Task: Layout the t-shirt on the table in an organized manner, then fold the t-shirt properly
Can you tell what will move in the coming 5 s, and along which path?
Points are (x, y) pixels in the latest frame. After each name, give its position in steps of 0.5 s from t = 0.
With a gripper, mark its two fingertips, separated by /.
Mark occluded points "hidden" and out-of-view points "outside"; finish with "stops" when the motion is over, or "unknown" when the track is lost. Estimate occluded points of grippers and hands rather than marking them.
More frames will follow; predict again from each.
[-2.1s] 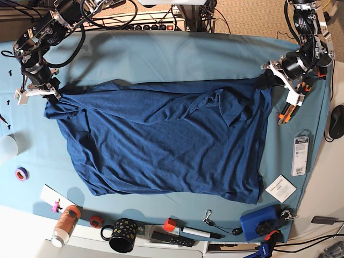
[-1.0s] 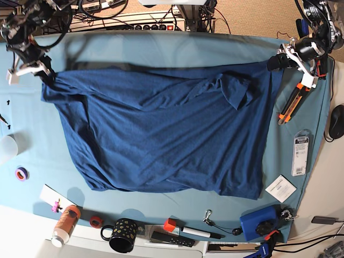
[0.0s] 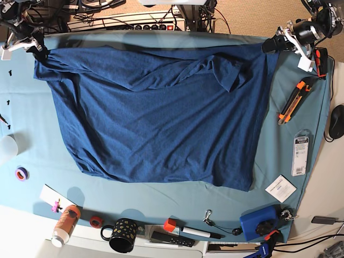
blue t-shirt: (161, 112) (162, 106) (163, 105) (163, 111) (165, 116) (166, 118) (165, 121) (164, 122) (166, 126) (169, 138) (162, 130)
robot's left gripper: (267, 53)/(267, 53) (280, 54)/(279, 54) (284, 53)/(284, 53) (285, 65)/(284, 65) (283, 69)/(283, 69) (285, 73)/(285, 73) (282, 80)/(282, 80) (280, 83)/(280, 83) (280, 81)/(280, 81) (289, 107)/(288, 107) (286, 96)/(285, 95)
robot's right gripper: (48, 56)/(47, 55) (48, 54)/(47, 54) (49, 51)/(48, 51) (47, 64)/(47, 63) (50, 87)/(50, 87) (57, 99)/(56, 99) (54, 107)/(53, 107) (54, 107)/(53, 107) (54, 107)/(53, 106) (54, 102)/(54, 102) (54, 105)/(53, 105)

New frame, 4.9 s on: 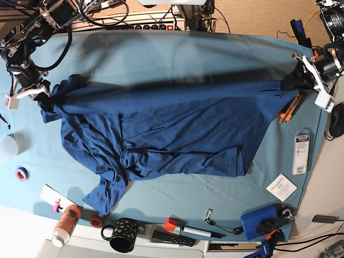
blue t-shirt: (161, 131) (163, 127) (165, 121) (166, 119) (164, 111) (163, 108) (162, 112) (159, 117) (156, 120) stops
robot's left gripper: (285, 93)/(284, 93) (284, 85)/(284, 84) (284, 79)/(283, 79) (292, 72)/(291, 72) (293, 66)/(293, 66) (292, 64)/(292, 64) (292, 67)/(292, 67) (280, 87)/(280, 87) (285, 99)/(284, 99) (285, 105)/(284, 105) (279, 105)/(269, 100)
robot's right gripper: (54, 105)/(53, 105) (55, 103)/(55, 103) (61, 83)/(61, 83) (57, 77)/(57, 77) (44, 59)/(44, 59) (44, 53)/(44, 53) (43, 60)/(43, 60) (64, 78)/(64, 78) (59, 85)/(59, 85) (59, 85)/(58, 85) (61, 90)/(56, 87)

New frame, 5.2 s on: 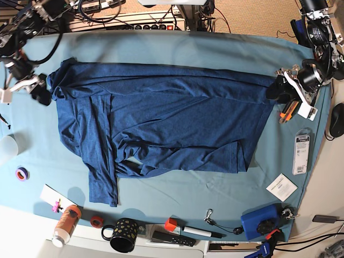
robot's right gripper: (55, 98)/(49, 95) (39, 136)/(33, 133) (54, 183)/(44, 180) (70, 204)/(63, 198) (82, 184)/(74, 178) (90, 176)/(83, 171) (93, 180)/(86, 176) (90, 176)/(83, 171) (104, 179)/(98, 175) (98, 176)/(98, 176) (107, 199)/(107, 199)

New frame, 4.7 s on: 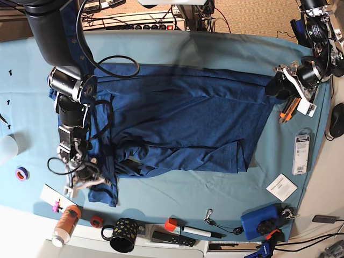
robot's left gripper: (279, 101)/(269, 97) (279, 101)/(269, 97) (279, 102)/(269, 98) (279, 102)/(269, 98) (279, 102)/(269, 98) (279, 102)/(270, 98) (279, 102)/(269, 98) (276, 110)/(267, 105) (233, 121)/(224, 114) (228, 141)/(217, 133) (224, 132)/(222, 131)
robot's right gripper: (98, 183)/(97, 183) (116, 204)/(116, 204) (144, 169)/(144, 169) (203, 135)/(202, 136) (223, 122)/(223, 122) (225, 106)/(219, 115) (254, 100)/(249, 111) (178, 138)/(178, 138) (163, 108)/(163, 108) (150, 102)/(150, 102) (150, 102)/(149, 102)

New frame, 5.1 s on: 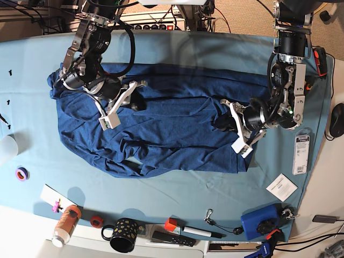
robot's left gripper: (219, 131)/(218, 130) (245, 144)/(243, 143) (244, 135)/(243, 134) (232, 144)/(220, 138) (228, 141)/(227, 140) (250, 136)/(249, 136) (281, 121)/(280, 121) (280, 106)/(280, 106) (280, 105)/(279, 105) (280, 98)/(277, 97) (276, 76)/(270, 74)
robot's right gripper: (148, 102)/(148, 102) (132, 103)/(132, 104) (137, 103)/(136, 103) (137, 103)/(137, 103) (137, 103)/(137, 103) (137, 103)/(137, 103) (137, 103)/(137, 103) (145, 102)/(140, 102) (151, 101)/(141, 104) (106, 110)/(96, 111) (69, 69)/(62, 68)

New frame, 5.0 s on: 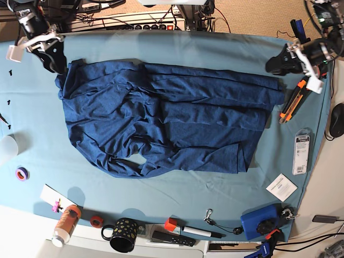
robot's left gripper: (276, 76)/(270, 74) (287, 73)/(281, 70) (287, 73)/(281, 70) (287, 73)/(281, 70) (287, 73)/(281, 70) (287, 73)/(281, 70) (288, 88)/(280, 87) (288, 98)/(282, 101) (284, 95)/(278, 98) (272, 96)/(272, 96) (274, 84)/(273, 84)
robot's right gripper: (69, 69)/(62, 68) (64, 74)/(60, 71) (77, 88)/(69, 85) (74, 87)/(64, 83) (70, 80)/(58, 75) (88, 84)/(79, 81) (85, 82)/(84, 82) (85, 82)/(84, 81) (85, 82)/(84, 82) (85, 82)/(84, 82) (63, 78)/(62, 78)

